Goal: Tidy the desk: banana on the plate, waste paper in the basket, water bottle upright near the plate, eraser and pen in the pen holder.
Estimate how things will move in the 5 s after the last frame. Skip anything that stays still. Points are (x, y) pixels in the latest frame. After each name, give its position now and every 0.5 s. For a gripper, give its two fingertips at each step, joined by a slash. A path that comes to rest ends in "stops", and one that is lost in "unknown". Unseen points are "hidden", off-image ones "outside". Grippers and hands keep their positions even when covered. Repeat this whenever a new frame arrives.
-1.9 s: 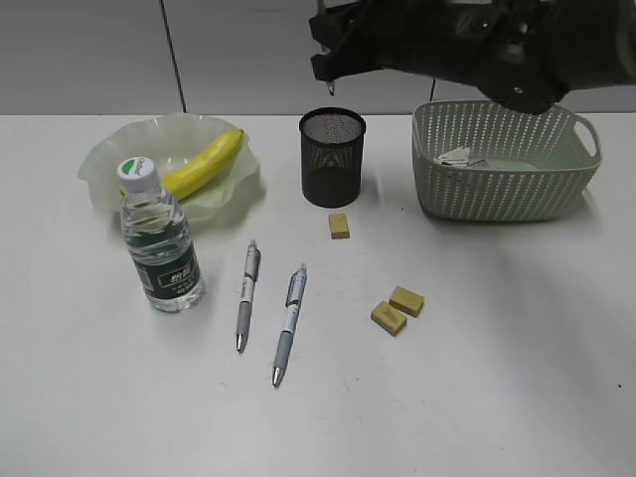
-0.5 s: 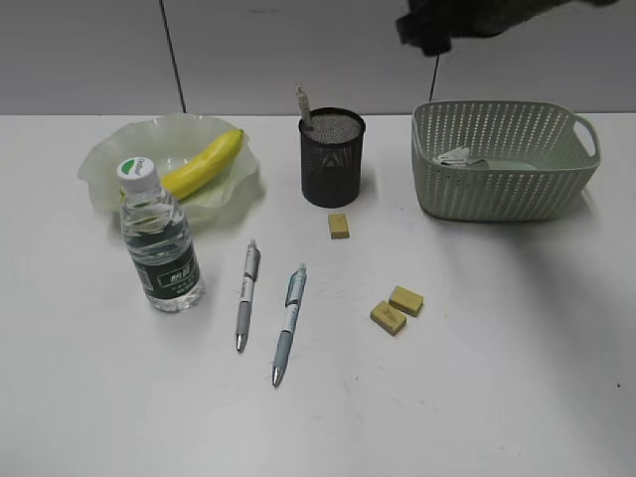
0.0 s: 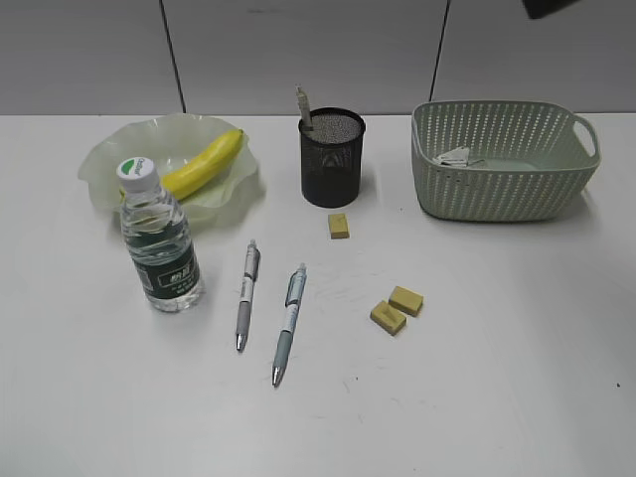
water bottle with green label: (160, 238) (160, 238) (160, 238) (160, 238) (160, 238) (160, 238) (160, 238) (154, 236) (145, 233) stops
robot's left gripper: outside outside outside outside (62, 241)/(104, 252) (188, 248)/(232, 249) (222, 262)/(266, 262) (234, 265)/(273, 268) (230, 290)/(267, 294) (254, 283)/(254, 283) (250, 247)/(262, 249)

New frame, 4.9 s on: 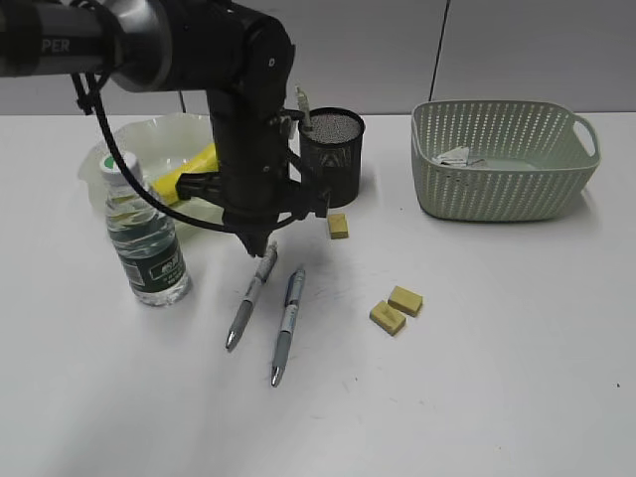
grey pen: (251, 296) (251, 296) (251, 296) (251, 296) (257, 268) (275, 208) (329, 86) (352, 56) (338, 90) (334, 120) (333, 132)
robot's left gripper: (257, 249)/(260, 250) (243, 254)/(281, 263) (246, 276)/(275, 283) (249, 277)/(271, 283) (253, 281)/(263, 284) (274, 197)/(284, 198) (330, 46)/(341, 47) (359, 40)/(369, 42) (339, 85)/(348, 87) (330, 91)/(351, 95) (306, 34)/(338, 38)

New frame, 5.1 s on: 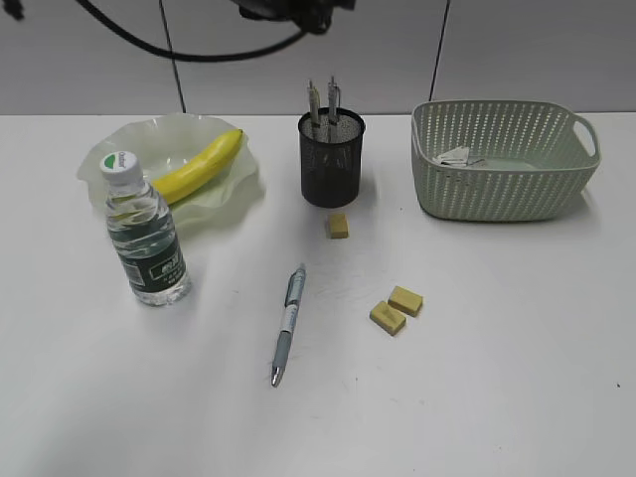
light blue pen: (289, 324) (289, 324) (289, 324) (289, 324) (289, 324) (289, 324) (289, 324) (289, 324) (289, 324) (293, 324) (305, 280)
robot's left gripper: (288, 5)/(322, 8) outside (95, 57)/(142, 65) outside outside stops
robot's right gripper: outside outside outside outside outside (606, 176)/outside (416, 152)/(471, 137) (301, 217)/(360, 204) (260, 280)/(315, 273) (273, 316)/(311, 311) (290, 301)/(300, 298)

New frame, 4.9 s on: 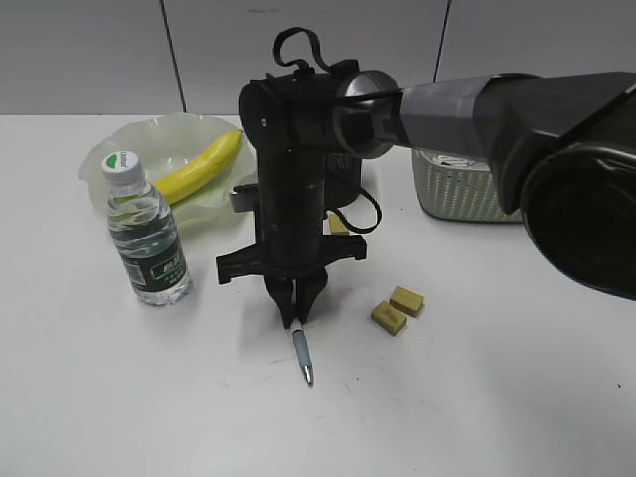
light blue pen: (295, 324) (336, 140) (345, 27) (324, 32) (320, 84) (324, 124) (325, 137) stops
robot's right gripper: (286, 315)/(296, 313) (331, 131)/(341, 128) outside (318, 17)/(327, 16) (321, 83)/(328, 82) (316, 104)/(346, 98) (355, 99)/(396, 88) (465, 72)/(514, 55) outside outside outside

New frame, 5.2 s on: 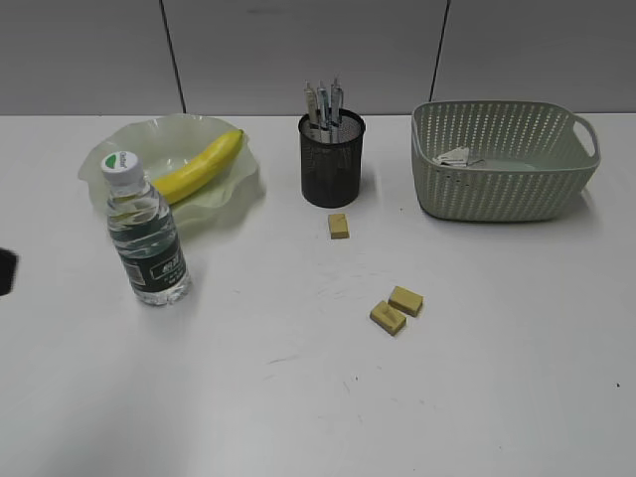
robot's left gripper: outside (215, 205)/(249, 224) (320, 233)/(364, 260) (352, 263)/(394, 289) (362, 296)/(402, 326) (371, 302)/(409, 330) (372, 307)/(395, 326) (368, 284)/(390, 301) (373, 118)/(397, 135) (338, 48)/(360, 62) (335, 99)/(354, 111)

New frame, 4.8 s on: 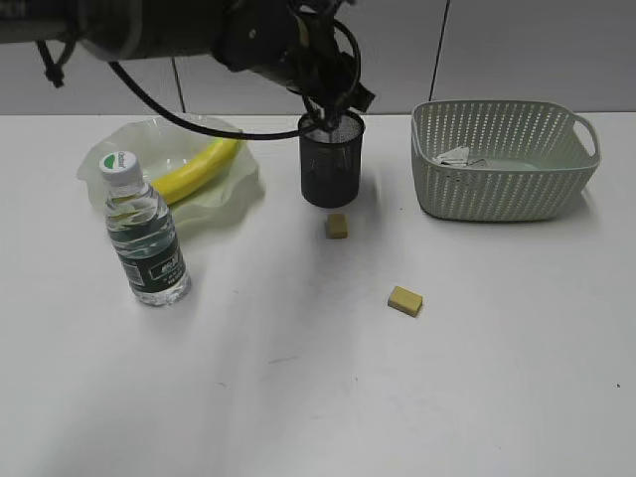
robot's left gripper: (329, 77)/(349, 90) (333, 109)/(351, 122) (331, 103)/(353, 120) (328, 76)/(349, 96) outside/(303, 7) outside/(203, 1) outside/(12, 15) outside stops
robot's right gripper: outside outside outside outside outside outside outside outside outside (557, 185)/(596, 158) (426, 240)/(454, 219)

